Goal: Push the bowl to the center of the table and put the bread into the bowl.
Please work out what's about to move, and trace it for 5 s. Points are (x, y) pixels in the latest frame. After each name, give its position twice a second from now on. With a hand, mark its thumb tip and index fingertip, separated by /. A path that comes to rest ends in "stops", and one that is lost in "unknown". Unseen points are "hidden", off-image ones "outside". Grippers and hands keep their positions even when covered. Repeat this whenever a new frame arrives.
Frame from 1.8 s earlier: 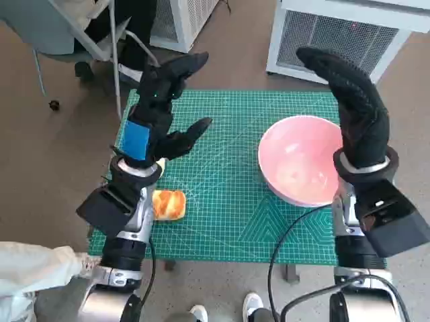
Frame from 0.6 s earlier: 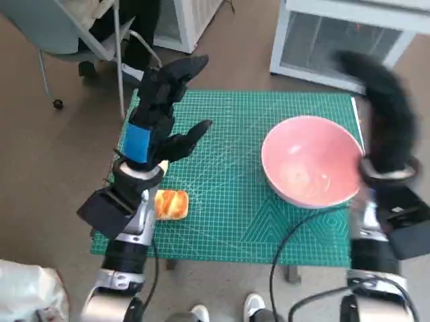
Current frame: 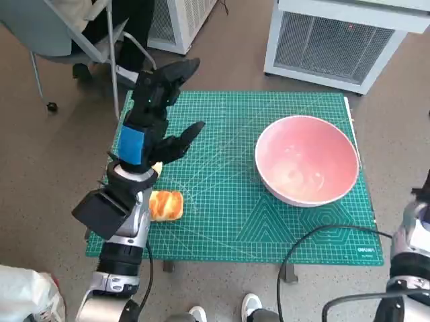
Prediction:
pink bowl: (308, 160) (308, 160) (295, 157) (281, 153) (266, 151) (250, 153) (246, 154) stops
hand on the left: (204, 123)/(199, 60) (202, 123)/(196, 58) (193, 126)/(185, 61) (185, 128)/(175, 64) (176, 131)/(163, 68) (168, 135)/(153, 73) (159, 152)/(146, 92) (154, 177)/(153, 121) (153, 202)/(168, 152) (155, 212)/(178, 166) (159, 214)/(180, 171)
hand on the right: outside (429, 134)/(407, 125) (398, 127)/(375, 122) (367, 120)/(343, 118) (338, 111)/(313, 113) (322, 103)/(298, 106) (329, 90)/(299, 91) (353, 87)/(302, 73) (379, 95)/(299, 57) (387, 105)/(297, 55) (379, 111)/(293, 61)

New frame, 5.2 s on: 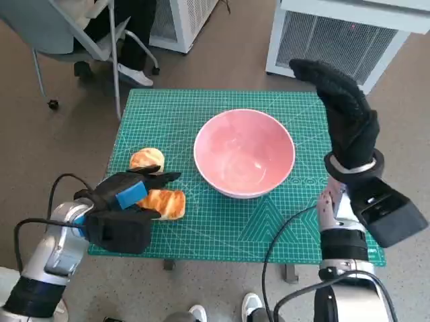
long bread loaf: (157, 205) (158, 204) (157, 200) (157, 193) (156, 187) (162, 156) (206, 122) (241, 122) (242, 138) (237, 156) (236, 168)
round bread bun: (147, 166) (147, 166) (151, 164) (157, 162) (163, 159) stops
hand on the left: (161, 215)/(181, 174) (163, 215)/(182, 178) (163, 211)/(181, 179) (162, 205)/(177, 178) (160, 200)/(173, 177) (165, 172)/(179, 148) (207, 139)/(222, 114) (242, 137)/(260, 115) (230, 134)/(251, 101) (207, 129)/(231, 82) (182, 128)/(208, 71)
hand on the right: (374, 112)/(291, 63) (374, 113)/(291, 64) (373, 114)/(291, 65) (372, 115)/(291, 66) (372, 115)/(291, 68) (374, 116)/(293, 68) (373, 117)/(292, 70) (378, 120)/(296, 70) (380, 121)/(299, 70) stops

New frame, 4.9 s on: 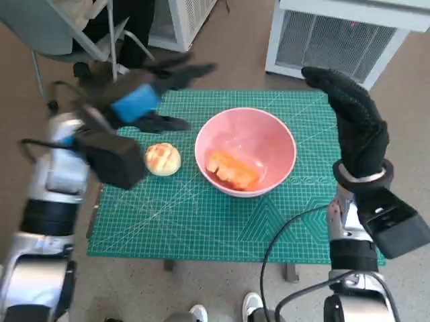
long bread loaf: (232, 170) (248, 160) (252, 156) stops
round bread bun: (164, 159) (164, 159) (164, 159) (164, 159) (164, 159) (165, 163) (166, 150) (180, 111) (222, 111) (228, 154) (228, 166)
hand on the left: (189, 125)/(215, 67) (156, 139)/(178, 86) (147, 156)/(166, 110) (151, 169)/(172, 134) (157, 173)/(177, 142) (160, 174)/(178, 150) (160, 162)/(176, 137) (173, 127)/(189, 96) (215, 129)/(234, 97) (220, 167)/(247, 142) (233, 139)/(254, 90)
hand on the right: (384, 123)/(302, 70) (381, 120)/(300, 70) (380, 117)/(298, 69) (381, 117)/(296, 68) (383, 118)/(297, 67) (384, 120)/(298, 68) (384, 121)/(298, 69) (384, 123)/(299, 71) (385, 124)/(299, 71) (392, 127)/(304, 71) (399, 124)/(309, 68)

